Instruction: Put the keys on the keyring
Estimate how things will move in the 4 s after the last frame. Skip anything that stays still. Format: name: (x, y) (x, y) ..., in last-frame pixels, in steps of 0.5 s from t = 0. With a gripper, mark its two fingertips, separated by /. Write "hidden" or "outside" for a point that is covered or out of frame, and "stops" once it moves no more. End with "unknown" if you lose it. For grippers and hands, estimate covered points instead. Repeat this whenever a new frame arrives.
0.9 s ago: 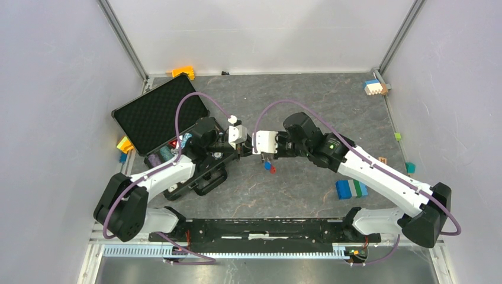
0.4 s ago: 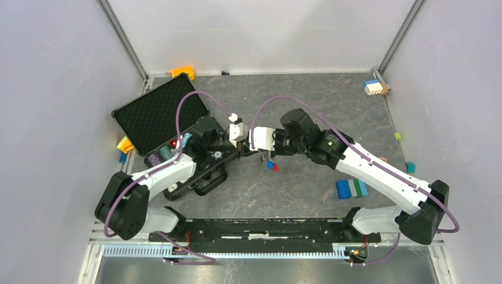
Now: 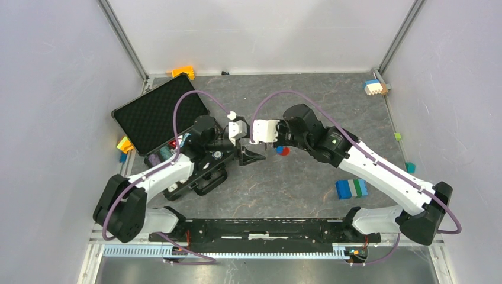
red-handled keyring with tagged keys: (275, 144) (282, 139) (287, 137) (294, 136) (297, 136) stops
robot's left gripper: (264, 137)/(266, 156) (238, 121)/(249, 139) (218, 120)/(234, 134) (220, 123)/(235, 138) (221, 124)/(236, 139) (215, 119)/(232, 133) (191, 114)/(213, 123) (177, 116)/(200, 121) (173, 122)/(197, 127)
robot's right gripper: (282, 125)/(282, 125) (289, 113)/(289, 113) (298, 115)/(298, 115) (321, 132)/(321, 132) (330, 135)/(330, 128) (333, 142)/(339, 123) (328, 121)/(346, 104) (319, 140)/(339, 127) (319, 137)/(339, 123)

